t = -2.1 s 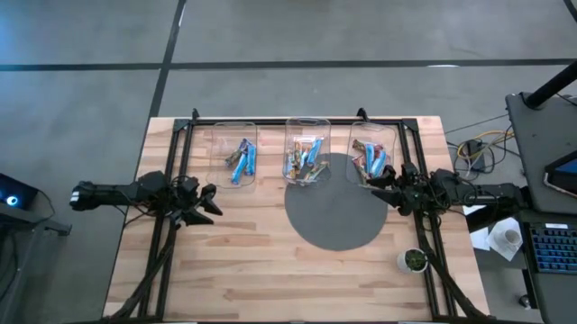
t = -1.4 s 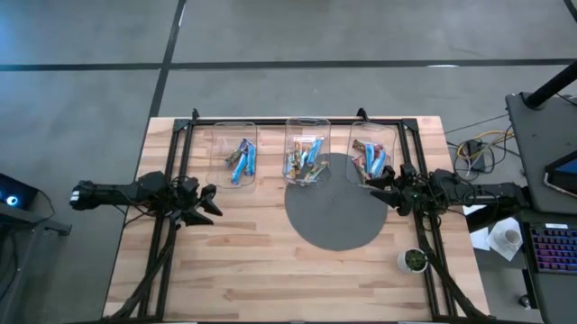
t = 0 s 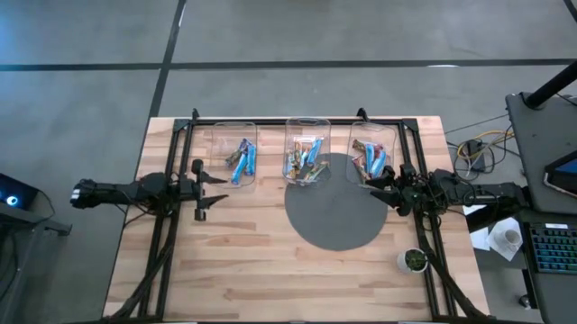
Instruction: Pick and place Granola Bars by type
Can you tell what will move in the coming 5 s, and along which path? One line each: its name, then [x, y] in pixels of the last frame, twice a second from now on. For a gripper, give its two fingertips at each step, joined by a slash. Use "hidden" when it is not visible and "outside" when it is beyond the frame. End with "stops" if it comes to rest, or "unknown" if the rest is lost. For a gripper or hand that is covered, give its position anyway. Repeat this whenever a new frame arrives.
robot's right gripper: [370, 192]/[365, 183] [370, 192]/[365, 183] [370, 192]/[365, 183] [370, 192]/[365, 183] [374, 202]/[370, 187] [373, 208]/[368, 194] stops

